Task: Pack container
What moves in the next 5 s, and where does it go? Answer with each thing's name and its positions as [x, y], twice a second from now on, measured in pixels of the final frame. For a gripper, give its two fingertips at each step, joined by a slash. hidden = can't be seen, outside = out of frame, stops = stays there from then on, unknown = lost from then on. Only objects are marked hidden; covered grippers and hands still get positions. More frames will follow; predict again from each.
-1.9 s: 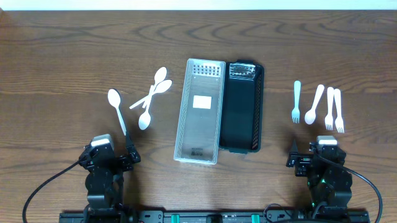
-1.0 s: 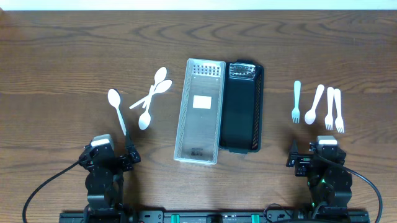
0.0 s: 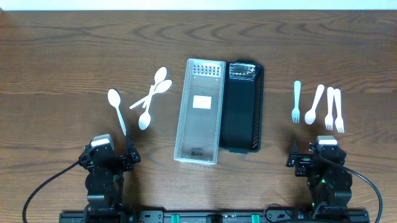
light blue plastic fork: [297, 102] [297, 102] [297, 102] [297, 102] [297, 102] [297, 102] [297, 102] [278, 100] [254, 97] [241, 101] [242, 111]
left gripper: [86, 145]/[127, 133] [86, 145]/[128, 133] [85, 139]/[134, 133] [80, 105]/[129, 103] [80, 100]/[131, 96] stops
right gripper: [294, 141]/[341, 143] [292, 140]/[340, 142] [284, 134]/[335, 136] [295, 103]/[344, 105] [296, 84]/[331, 86] [292, 88]/[314, 90] [292, 94]/[302, 96] [274, 95]/[281, 96] [250, 95]/[258, 95] [249, 88]/[263, 89] [280, 78]/[304, 82]

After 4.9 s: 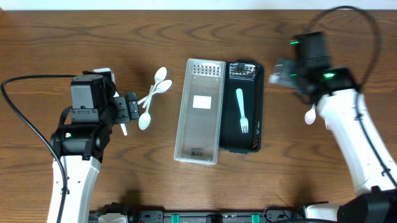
white wide-handled plastic spoon: [315, 105] [315, 105] [314, 104] [310, 88] [270, 91] [245, 111] [245, 118] stops
white plastic fork: [329, 108] [329, 108] [329, 108] [329, 108] [329, 108] [329, 108] [329, 108] [329, 108] [329, 108] [326, 110] [289, 94]
right gripper: [275, 75]/[301, 78] [299, 92]/[319, 97] [308, 100]/[320, 105] [305, 89]/[313, 92] [266, 94]/[273, 96] [256, 92]/[273, 95] [301, 90]/[323, 97] [324, 98]/[342, 104] [321, 103]/[338, 107] [321, 105]/[332, 109] [286, 94]/[293, 96]

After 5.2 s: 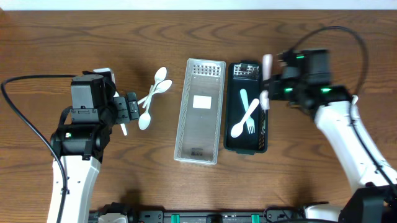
white plastic fork: [265, 82] [245, 101] [232, 113] stops
white plastic fork: [345, 113] [345, 113] [345, 113] [345, 113] [343, 112] [339, 110] [275, 79] [239, 102] stops
left gripper: [81, 99]/[131, 95] [81, 99]/[131, 95] [81, 99]/[131, 95] [81, 99]/[131, 95] [81, 99]/[131, 95] [81, 99]/[131, 95] [81, 99]/[131, 95] [81, 101]/[131, 97] [87, 106]/[133, 100] [93, 106]/[122, 96] [106, 109]/[126, 102]
right gripper: [262, 87]/[269, 87] [274, 84]/[291, 89] [317, 90]/[338, 100] [339, 104]/[357, 116] [337, 109]/[349, 117] [336, 107]/[342, 113] [270, 87]/[277, 89] [236, 101]/[244, 101] [291, 76]/[330, 87] [306, 89]/[345, 105] [305, 93]/[344, 109]

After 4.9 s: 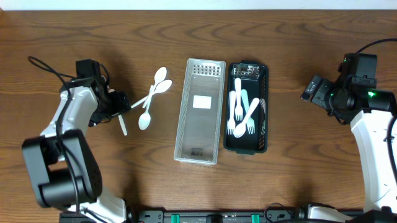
white plastic spoon: [117, 111] [121, 104] [124, 96] [164, 82] [193, 113] [197, 120] [195, 120] stops
white plastic spoon: [154, 87] [154, 87] [154, 87] [154, 87] [154, 87] [154, 86] [154, 86] [154, 85] [146, 84] stops
white plastic spoon: [152, 94] [152, 94] [152, 94] [152, 94] [152, 94] [154, 95] [157, 97] stops
left gripper: [104, 110]/[125, 103] [112, 103]/[127, 98] [119, 95]/[128, 93] [160, 87]/[167, 87] [183, 101]/[201, 105] [173, 97]/[193, 102] [154, 88]/[174, 93] [140, 81]/[158, 85] [141, 81]/[152, 84] [138, 75]/[151, 79] [141, 84]/[153, 88]

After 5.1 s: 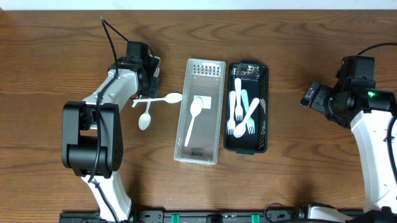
white plastic spoon: [146, 85] [146, 85] [146, 85] [143, 92] [172, 105] [201, 119] [204, 121] stops
white plastic spoon: [159, 98] [159, 98] [159, 98] [159, 98] hidden hidden [164, 108] [164, 108] [163, 108] [163, 108] [175, 83]
left gripper: [141, 86]/[154, 90] [138, 84]/[151, 87] [139, 85]/[151, 88] [141, 87]/[148, 89] [169, 97]/[179, 100] [197, 108]/[209, 111] [155, 97]/[169, 100] [144, 100]/[157, 105] [152, 107]/[162, 113] [157, 110]/[164, 113] [168, 88]/[175, 91]

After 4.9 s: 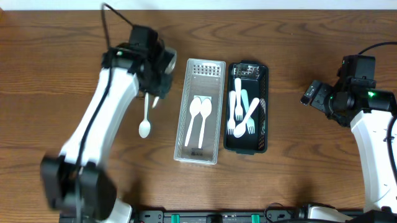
white plastic spoon: [165, 79] [213, 102] [212, 111] [212, 116] stops
white plastic spoon: [145, 116] [145, 116] [145, 116] [145, 116] [145, 116] [148, 114] [162, 104] [176, 94] [186, 111] [196, 128] [200, 135]
left gripper: [158, 84]/[165, 87] [207, 103]/[214, 107] [158, 91]/[172, 93] [131, 89]/[149, 90] [136, 102]/[151, 103] [144, 106]/[154, 107] [158, 103]/[167, 104] [172, 99]/[179, 100] [145, 99]/[167, 99] [118, 98]/[155, 98] [104, 103]/[150, 103]
right gripper: [305, 97]/[342, 113] [305, 97]/[342, 113] [305, 97]/[342, 113] [305, 97]/[343, 113] [305, 98]/[343, 114] [306, 99]/[344, 115] [306, 99]/[344, 115] [306, 99]/[344, 115] [302, 97]/[329, 109] [298, 95]/[314, 103] [280, 94]/[288, 98]

